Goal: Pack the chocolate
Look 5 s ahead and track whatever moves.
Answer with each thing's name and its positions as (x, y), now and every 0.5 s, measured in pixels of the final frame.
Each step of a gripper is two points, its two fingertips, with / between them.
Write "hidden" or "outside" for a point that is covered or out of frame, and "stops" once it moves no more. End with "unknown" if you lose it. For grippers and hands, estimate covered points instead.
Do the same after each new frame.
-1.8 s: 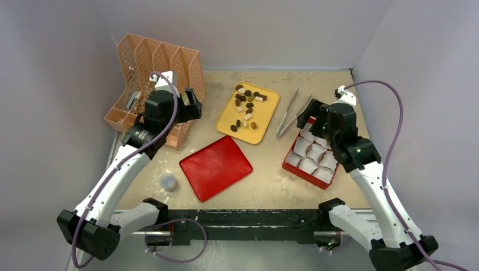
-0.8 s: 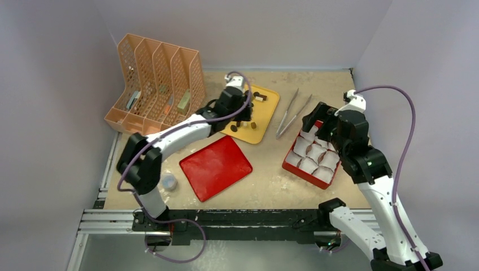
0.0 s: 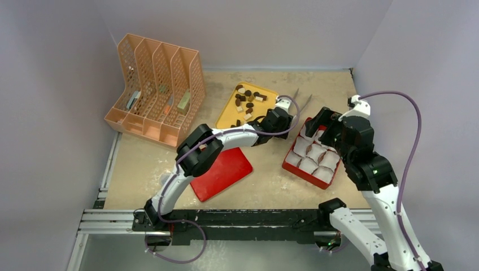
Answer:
metal tongs: (291, 115) (282, 120) (279, 123) (279, 126) (278, 127) (273, 129) (269, 125) (252, 123) (240, 125) (229, 129) (228, 133)
robot's left gripper: (276, 126)/(287, 130) (271, 133)/(276, 135) (263, 137)/(273, 141) (270, 128)/(280, 133) (273, 125)/(281, 128) (269, 130)/(277, 133) (268, 128)/(276, 132) (249, 123)/(258, 127) (226, 125)/(234, 128) (221, 133)/(229, 136) (220, 137)/(228, 139)

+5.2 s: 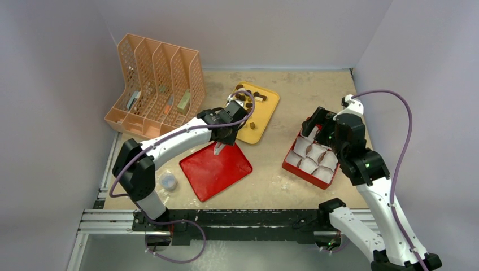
metal tongs: (228, 134) (228, 137) (228, 137) (238, 132) (263, 129) (284, 130) (293, 131) (293, 131) (292, 128) (282, 123) (263, 123)
dark oval chocolate: hidden hidden hidden hidden (292, 119) (303, 121) (312, 124) (312, 127) (313, 133) stops
robot's left gripper: (220, 138)/(229, 141) (222, 139)/(229, 141) (222, 139)/(228, 141) (226, 133)/(232, 135) (254, 128)/(261, 130) (282, 131)/(288, 133) (290, 133)/(295, 135) (290, 132)/(296, 135) (289, 132)/(296, 135) (280, 118)/(287, 120) (253, 129)/(260, 131)
robot's right gripper: (305, 123)/(327, 130) (305, 123)/(327, 130) (305, 123)/(327, 130) (305, 123)/(327, 130) (309, 123)/(331, 130) (318, 123)/(340, 131) stops

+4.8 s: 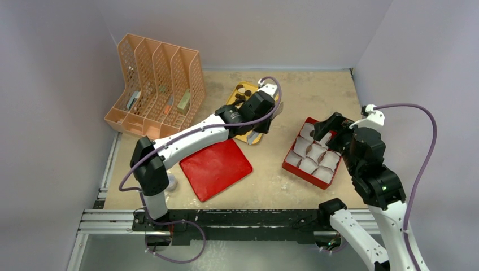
metal tongs: (266, 122) (256, 126) (247, 129) (246, 135) (245, 136) (251, 131) (271, 130) (289, 133) (300, 138) stops
caramel-brown chocolate: hidden hidden hidden hidden hidden hidden (295, 119) (308, 123) hidden (324, 144) (324, 144)
robot's left gripper: (261, 123)/(268, 125) (243, 131)/(250, 133) (241, 133)/(248, 135) (240, 137)/(246, 140) (241, 138)/(247, 140) (247, 135)/(253, 137) (267, 132)/(272, 134) (287, 134)/(292, 136) (299, 141)/(304, 144) stops

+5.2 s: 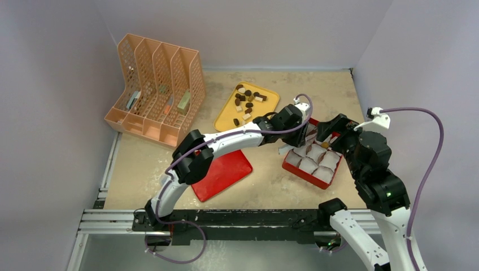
metal tongs: (302, 139) (304, 144) (306, 151) (305, 151) (304, 147) (288, 135) (256, 122) (239, 125) (239, 128) (238, 129) (234, 127)
robot's left gripper: (299, 141)/(305, 144) (307, 149)/(312, 152) (303, 155)/(308, 158) (302, 154)/(307, 156) (302, 149)/(306, 152) (291, 138)/(297, 141) (247, 121)/(253, 123) (235, 129)/(242, 131) (234, 131)/(241, 133) (233, 132)/(240, 134) (227, 130)/(235, 132)

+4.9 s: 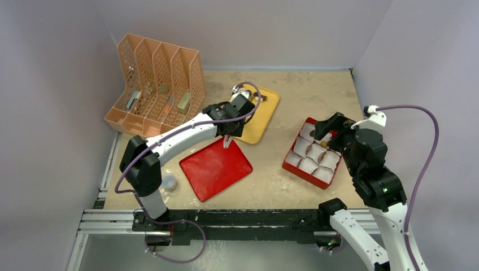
metal tongs: (234, 126) (234, 129) (233, 131) (232, 133) (232, 133) (243, 128) (275, 130) (298, 139) (311, 147) (315, 149) (315, 148)
dark oval chocolate: hidden hidden hidden hidden hidden (258, 114) (291, 117) hidden hidden hidden hidden
robot's left gripper: (229, 129)/(236, 131) (227, 132)/(235, 134) (225, 133)/(233, 135) (224, 135)/(232, 137) (227, 135)/(233, 137) (237, 130)/(243, 132) (274, 128)/(280, 130) (297, 139)/(303, 141) (310, 148)/(315, 150) (313, 151)/(318, 153) (312, 149)/(319, 151)

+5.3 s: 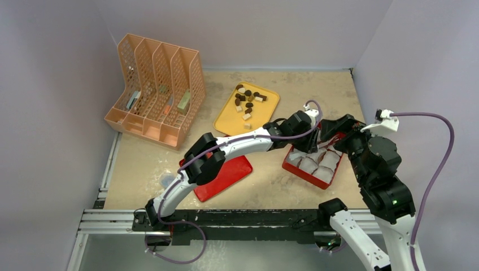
metal tongs: (315, 147) (303, 128) (277, 125) (245, 127) (241, 133) (241, 139) (242, 137) (244, 136) (258, 138) (275, 145) (280, 147)
white chocolate piece: (247, 126) hidden hidden hidden hidden hidden hidden hidden hidden (292, 133) (299, 135)
robot's left gripper: (311, 148)/(317, 151) (303, 126)/(309, 128) (263, 128)/(269, 130) (239, 127)/(246, 128) (235, 132)/(243, 134) (236, 138)/(244, 140) (237, 138)/(244, 140) (239, 137)/(245, 138) (251, 135)/(258, 137) (272, 145)/(279, 148) (278, 151)/(284, 154)

